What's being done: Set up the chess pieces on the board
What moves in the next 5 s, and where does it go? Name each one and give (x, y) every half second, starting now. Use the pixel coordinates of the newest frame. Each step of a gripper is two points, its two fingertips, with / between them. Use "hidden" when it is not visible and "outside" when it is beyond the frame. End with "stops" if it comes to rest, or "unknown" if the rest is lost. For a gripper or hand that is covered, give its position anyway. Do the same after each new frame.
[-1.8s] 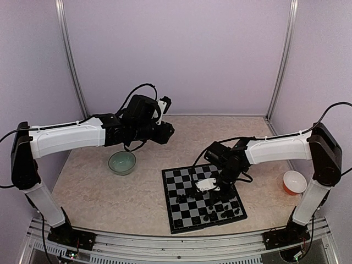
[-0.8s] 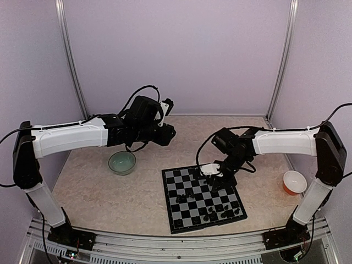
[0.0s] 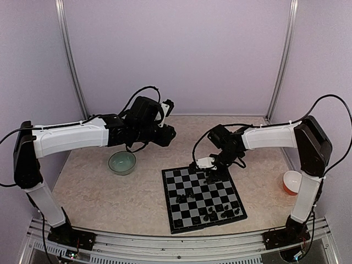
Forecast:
black pawn: (207, 182) (210, 173) (214, 164) (215, 159) (215, 160) (216, 160) (219, 158) (210, 157) hidden hidden hidden
robot's left gripper: (164, 130)/(175, 135) (165, 133)/(176, 138) (191, 152)/(202, 158) (212, 147)/(221, 150) (215, 152)/(222, 154) (217, 154)/(222, 155) (219, 155)/(220, 156) (205, 157)/(206, 158) (188, 194)/(189, 195) (191, 209)/(193, 211) (192, 212)/(194, 213)
robot's right gripper: (209, 183)/(208, 176) (209, 183)/(209, 181) (216, 160)/(216, 157) (220, 159)/(219, 157) (221, 158)/(220, 156) (221, 158)/(221, 155) (222, 158)/(221, 154) (227, 159)/(226, 149) (227, 157)/(229, 147) stops

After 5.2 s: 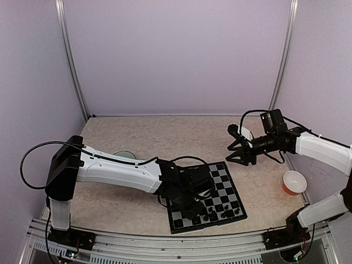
black pawn: hidden hidden (188, 195) (188, 195) (188, 195) (188, 195) (187, 195) (186, 199) (186, 208) (186, 213) (186, 214)
robot's left gripper: (193, 212)/(195, 213) (194, 207)/(200, 212) (170, 174)/(178, 178) (147, 130)/(157, 131) (131, 121)/(139, 119) (127, 113)/(134, 111) (130, 116)/(137, 114) stops
robot's right gripper: (227, 159)/(229, 149) (227, 160)/(228, 150) (219, 165)/(220, 158) (194, 191)/(193, 183) (189, 195)/(187, 189) (188, 197)/(187, 193) (186, 196)/(185, 193) (187, 196)/(187, 195) (185, 210)/(185, 209) (187, 214)/(186, 213) (187, 211)/(184, 206)

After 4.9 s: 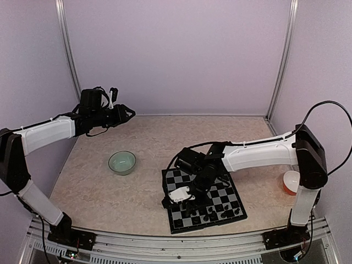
black pawn: hidden (183, 197) (183, 197) (181, 204) (179, 211) (178, 214) stops
black knight: hidden (179, 199) (179, 199) hidden hidden hidden (179, 199) (178, 199) (178, 199) (178, 199) (181, 189)
robot's right gripper: (188, 214)/(184, 208) (183, 196)/(181, 188) (183, 196)/(182, 194) (184, 196)/(183, 194) (180, 212)/(179, 211) (178, 215)/(178, 214) (179, 212)/(176, 206) (178, 191)/(176, 185) (178, 199)/(177, 193) (179, 196)/(179, 195) (181, 189)/(181, 189)

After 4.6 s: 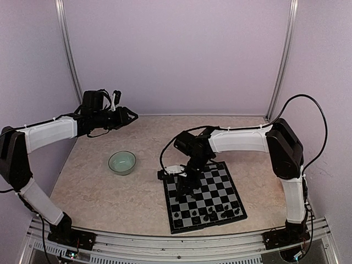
black knight: (178, 198) (182, 186) (186, 174) (186, 165) (188, 163) stops
robot's left gripper: (131, 119)/(137, 116) (134, 121)/(141, 119) (161, 156)/(170, 156) (178, 167)/(185, 164) (186, 167)/(191, 164) (187, 167)/(191, 164) (185, 170)/(193, 166) (188, 167)/(192, 165) (188, 166)/(191, 165) (189, 163)/(190, 163) (174, 190)/(175, 190)
robot's right gripper: (180, 195)/(179, 194) (182, 186)/(182, 185) (190, 173)/(190, 172) (191, 164)/(191, 163) (191, 162)/(191, 161) (191, 161)/(191, 161) (192, 161)/(192, 160) (191, 161)/(191, 160) (191, 161)/(191, 161) (196, 160)/(196, 157) (211, 147)/(211, 142)

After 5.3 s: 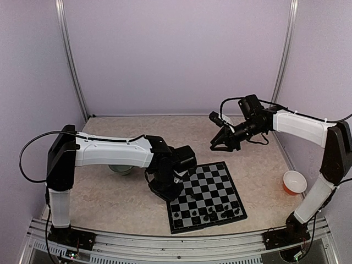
robot's left gripper: (168, 201)/(170, 202) (168, 202)/(174, 206) (170, 200)/(174, 202) (178, 199)/(180, 200) (188, 214)/(189, 215) (187, 220)/(188, 222) (186, 222)/(188, 224) (185, 221)/(189, 225) (192, 186)/(200, 192) (185, 181)/(191, 185) (188, 189)/(193, 192)
robot's right gripper: (211, 148)/(212, 143) (211, 149)/(212, 144) (211, 149)/(212, 144) (211, 150)/(211, 145) (211, 151)/(211, 146) (211, 151)/(211, 146) (211, 151)/(211, 146) (210, 151)/(211, 146) (214, 155)/(214, 150) (221, 157)/(222, 150) (221, 159)/(221, 152)

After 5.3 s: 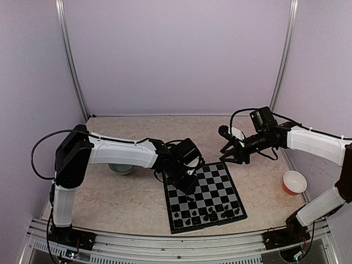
black chess piece: (190, 199) (190, 199) (190, 199) (191, 198) (191, 196) (196, 190) (201, 185) (202, 183) (204, 183) (216, 172) (225, 165)
robot's left gripper: (189, 189)/(194, 192) (182, 190)/(189, 193) (185, 196)/(190, 198) (188, 198)/(190, 199) (188, 197)/(189, 197) (192, 189)/(193, 189) (197, 186)/(198, 185) (199, 184)/(201, 184) (199, 185)/(202, 184) (193, 163)/(200, 163) (175, 121)/(183, 122)
robot's right gripper: (221, 159)/(221, 152) (220, 160)/(221, 153) (220, 160)/(221, 153) (220, 161)/(220, 154) (216, 164)/(216, 158) (209, 177)/(210, 175) (205, 182)/(207, 182) (204, 183)/(205, 183) (205, 183)/(205, 183) (212, 167)/(212, 167) (227, 178)/(226, 177)

